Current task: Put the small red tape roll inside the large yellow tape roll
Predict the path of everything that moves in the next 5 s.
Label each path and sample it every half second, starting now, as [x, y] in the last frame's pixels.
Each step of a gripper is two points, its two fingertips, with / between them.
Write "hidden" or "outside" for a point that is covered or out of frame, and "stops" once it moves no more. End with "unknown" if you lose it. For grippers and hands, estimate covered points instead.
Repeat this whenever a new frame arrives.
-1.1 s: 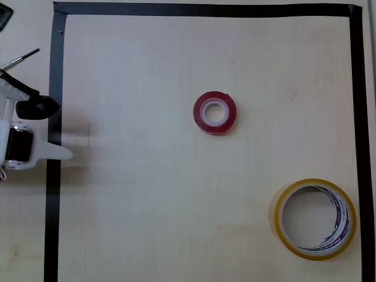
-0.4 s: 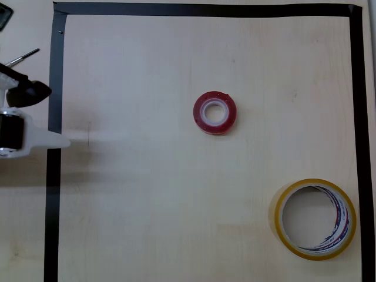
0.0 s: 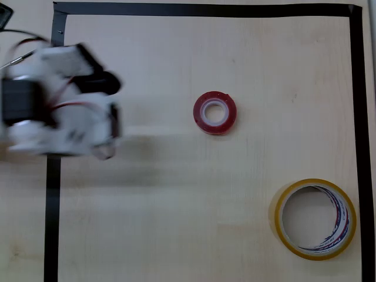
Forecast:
small red tape roll: [215, 113] [215, 113] [215, 113] [215, 113] [214, 114] [218, 122] [256, 135] [294, 155] [302, 188] [298, 212] [298, 220]
gripper: [113, 136]/[113, 136] [152, 109]/[152, 109] [177, 105]/[202, 96] [186, 121]/[211, 115] [192, 121]/[202, 118] [198, 128]/[205, 127] [246, 139]/[254, 138] [286, 154]/[293, 154] [291, 188]/[298, 188] [285, 207]/[304, 212] [248, 180]/[259, 182]

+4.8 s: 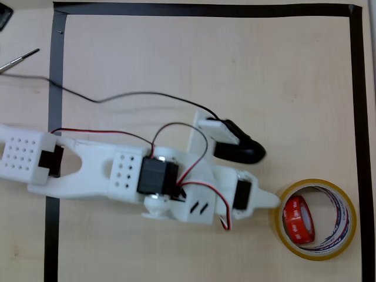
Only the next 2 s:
gripper: [262, 199]/[278, 203] [218, 162]/[218, 162] [136, 145]/[136, 145] [86, 156]/[86, 156] [86, 154]/[86, 154]

